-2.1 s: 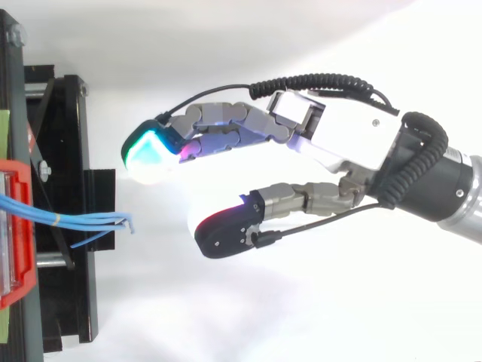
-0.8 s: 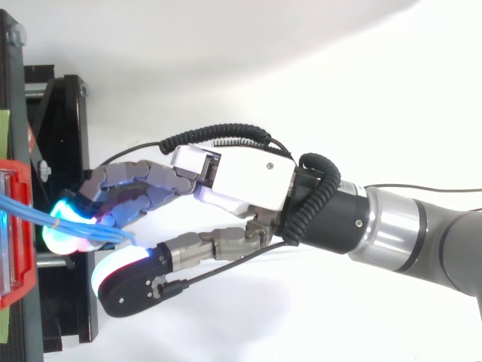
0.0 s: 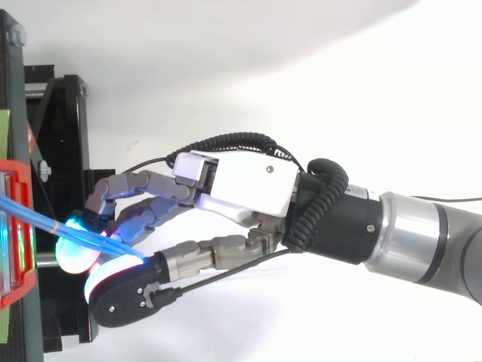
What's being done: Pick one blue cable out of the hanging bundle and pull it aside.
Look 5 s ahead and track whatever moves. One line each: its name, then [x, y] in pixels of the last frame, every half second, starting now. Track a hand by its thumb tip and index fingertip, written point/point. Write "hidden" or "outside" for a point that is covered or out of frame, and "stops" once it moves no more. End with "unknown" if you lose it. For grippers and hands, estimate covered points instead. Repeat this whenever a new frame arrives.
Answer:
blue cable: [74, 234] [75, 234] [81, 228] [91, 224] [98, 222] [93, 221] [99, 218] [97, 216] [98, 216] [97, 220] [94, 224]
robot hand: [90, 296]/[69, 265] [85, 288]/[71, 264] [89, 262]/[80, 249] [82, 246]/[78, 239] [74, 234]/[74, 232] [62, 233]/[61, 238] [62, 233]/[56, 237] [77, 247]/[63, 237] [83, 250]/[67, 237] [78, 250]/[66, 240] [73, 257]/[63, 247]

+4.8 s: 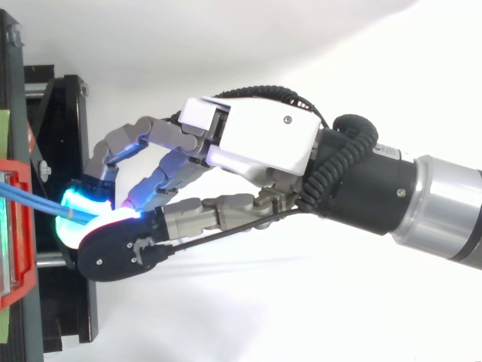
blue cable: [96, 220] [90, 228] [91, 228] [94, 220] [97, 200] [100, 192] [105, 190] [107, 185] [107, 179] [108, 177] [116, 177]
robot hand: [81, 251]/[70, 241] [62, 265]/[53, 255] [52, 262]/[49, 252] [55, 264]/[49, 246] [49, 229]/[53, 226] [45, 209]/[54, 215] [60, 222]/[56, 216] [70, 223]/[61, 212] [69, 207]/[66, 206] [70, 203]/[66, 204] [77, 210]/[68, 203]

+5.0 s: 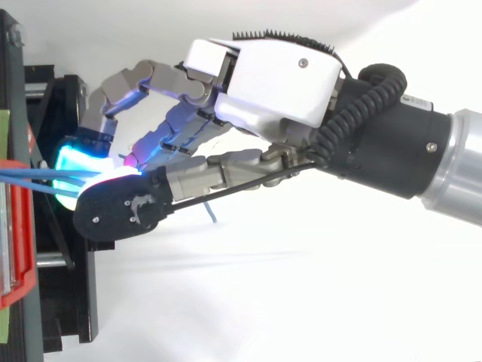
blue cable: [116, 177] [121, 164] [126, 160] [125, 160] [121, 162] [120, 165] [120, 167] [120, 168] [119, 164] [113, 161] [116, 169]
robot hand: [77, 210]/[68, 203] [84, 191]/[79, 190] [91, 194]/[87, 188] [89, 191]/[87, 187] [84, 181]/[89, 188] [85, 183]/[88, 188] [87, 187]/[86, 188] [90, 190]/[86, 188] [89, 189]/[81, 186] [88, 182]/[81, 184] [100, 197]/[92, 192]

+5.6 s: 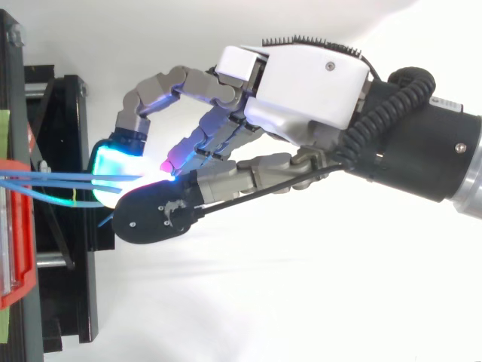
blue cable: [119, 177] [121, 177] [123, 176] [123, 177] [123, 178] [124, 178] [124, 177] [130, 175] [129, 175] [123, 178] [122, 178]
robot hand: [114, 214]/[105, 202] [120, 211]/[108, 201] [120, 208]/[109, 200] [120, 211]/[111, 201] [115, 201]/[112, 201] [109, 183]/[113, 200] [119, 200]/[115, 200] [121, 203]/[115, 200] [118, 198]/[115, 199] [124, 210]/[115, 200] [125, 206]/[117, 200]

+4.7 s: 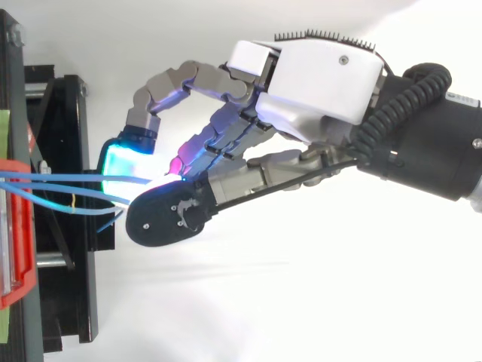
blue cable: [122, 179] [122, 177] [127, 176] [129, 174] [128, 177] [136, 190] [143, 191] [146, 195] [145, 200] [145, 204] [141, 206]
robot hand: [128, 216]/[115, 201] [123, 200]/[117, 199] [121, 192]/[120, 200] [122, 192]/[122, 198] [131, 194]/[128, 199] [158, 210]/[145, 211] [178, 211]/[161, 213] [179, 213]/[167, 221] [179, 220]/[171, 229] [180, 227]/[174, 238] [179, 225]/[172, 240]

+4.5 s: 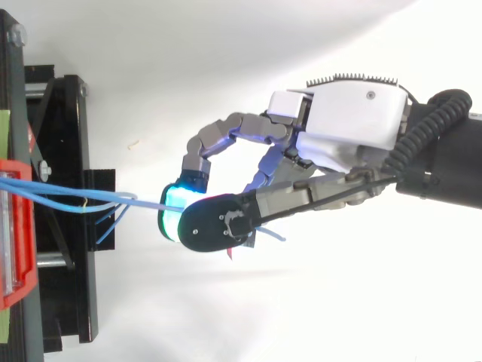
robot's hand: [247, 237] [241, 242] [233, 239] stops

